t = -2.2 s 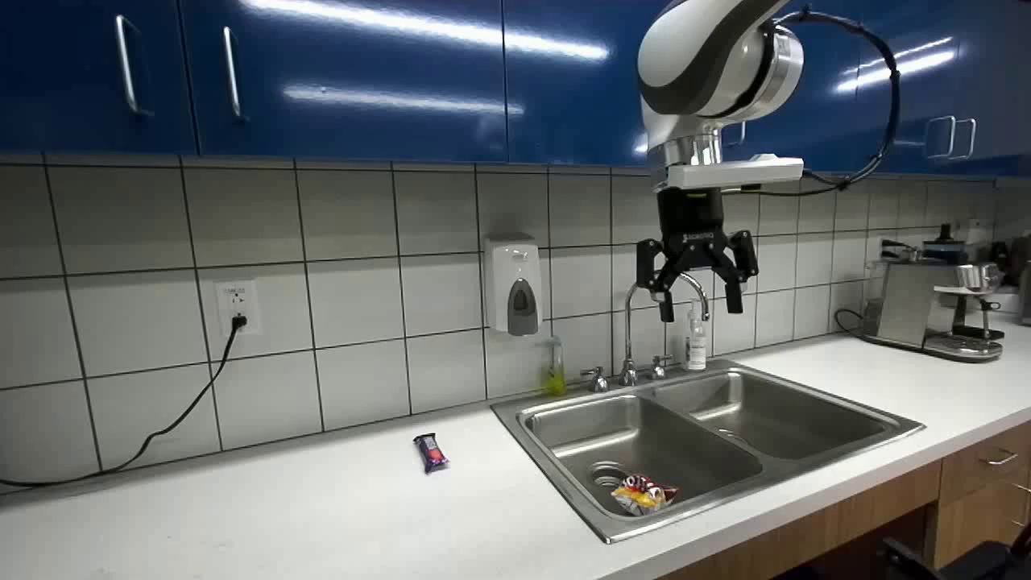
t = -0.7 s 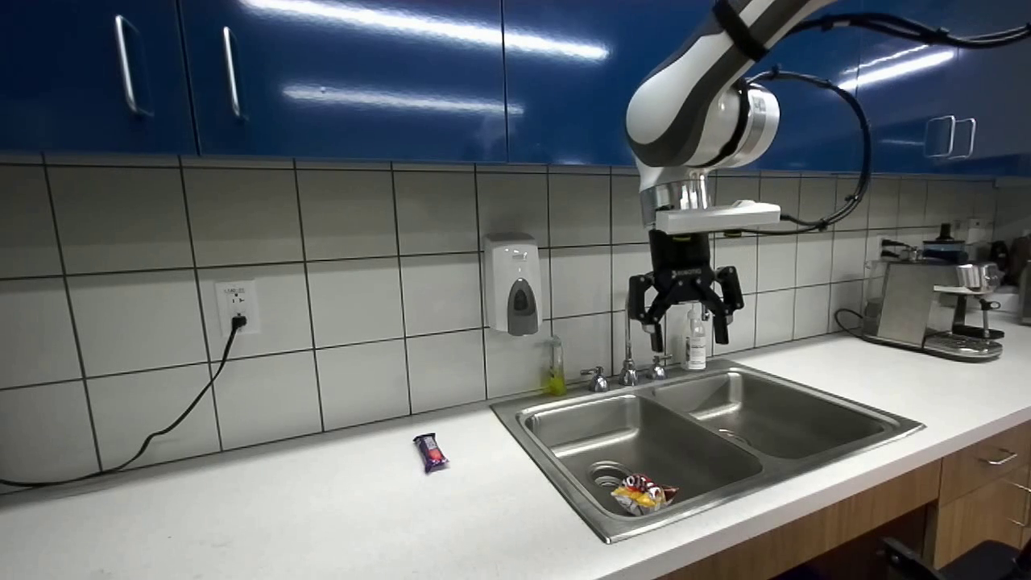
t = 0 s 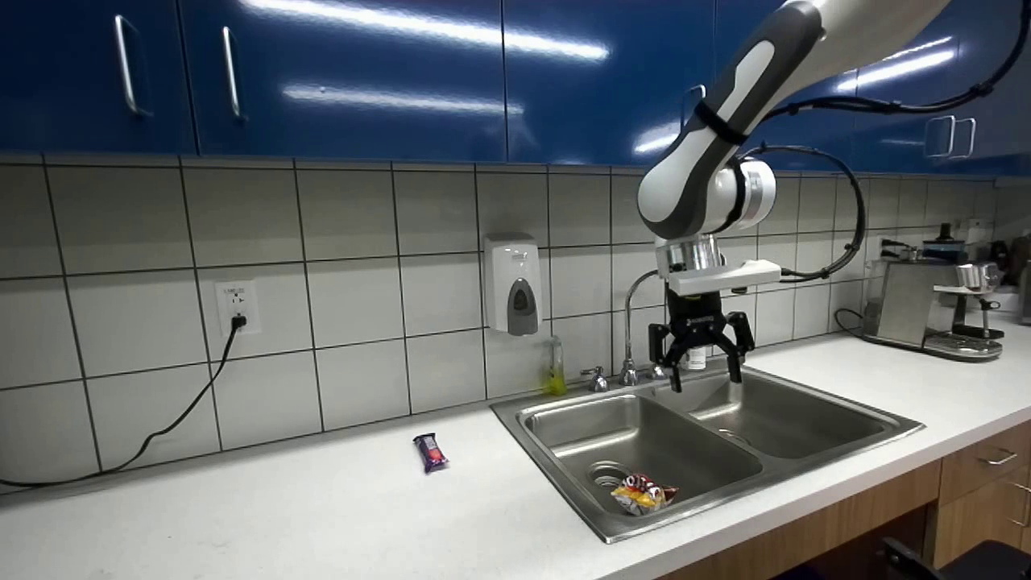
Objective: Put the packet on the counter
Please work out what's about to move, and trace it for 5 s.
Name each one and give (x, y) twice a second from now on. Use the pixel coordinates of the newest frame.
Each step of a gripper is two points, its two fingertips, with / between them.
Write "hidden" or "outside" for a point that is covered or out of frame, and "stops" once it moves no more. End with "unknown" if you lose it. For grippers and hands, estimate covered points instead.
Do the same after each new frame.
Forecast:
gripper: (733, 381)/(680, 391) (721, 411)/(671, 420) (684, 433)/(638, 442) (661, 441)/(617, 449) (666, 450)/(625, 458) (664, 465)/(625, 477) (666, 474)/(629, 488) (665, 478)/(631, 491) (653, 491)/(640, 496) (644, 494)/(643, 494) (635, 482)/(634, 482)

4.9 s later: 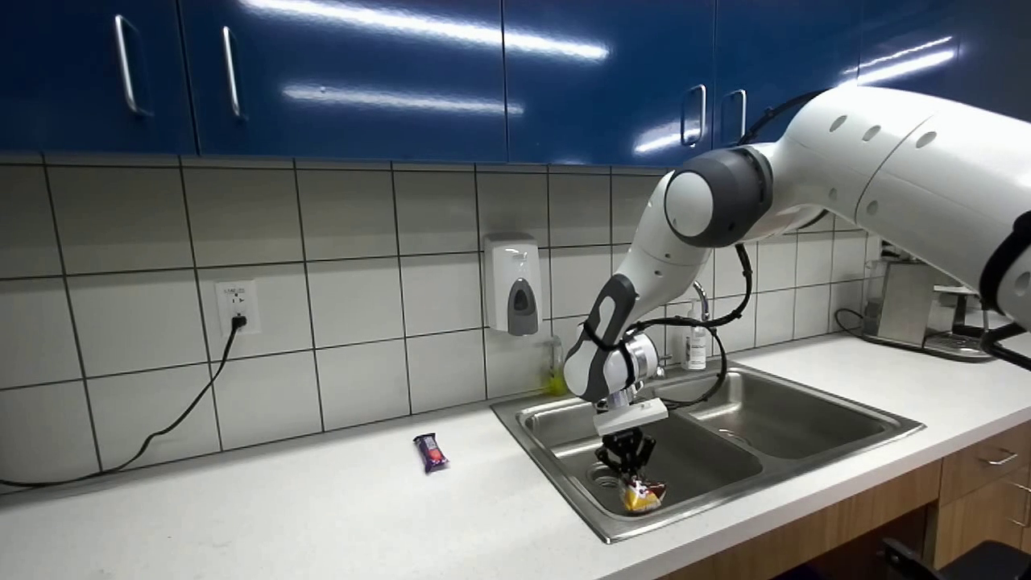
yellow and brown snack packet: (641, 493) (633, 476) (625, 459) (615, 445) (591, 468) (564, 489) (545, 494) (532, 507) (528, 509) stops
gripper: (637, 486)/(636, 487) (628, 443)/(627, 444) (629, 426)/(628, 426) (609, 436)/(608, 437) (583, 460)/(582, 460) (558, 477)/(557, 477) (540, 482)/(539, 483) (528, 494)/(527, 494) (526, 496)/(524, 497) (540, 479)/(510, 494) (549, 437)/(500, 458)

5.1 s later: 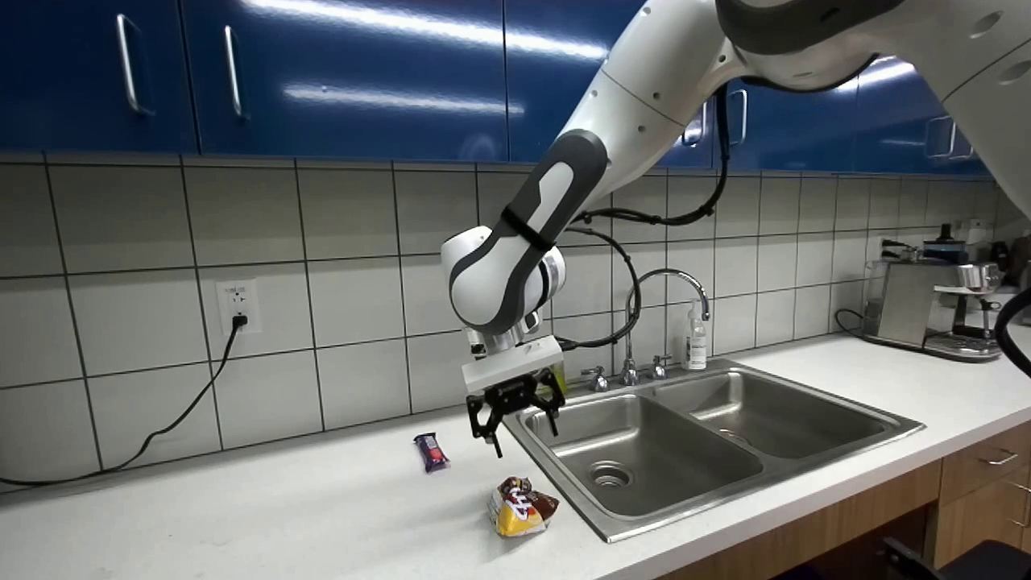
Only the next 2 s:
gripper: (552, 433)/(503, 453) (575, 418)/(527, 440) (610, 411)/(561, 432) (646, 404)/(594, 425) (662, 400)/(610, 421)

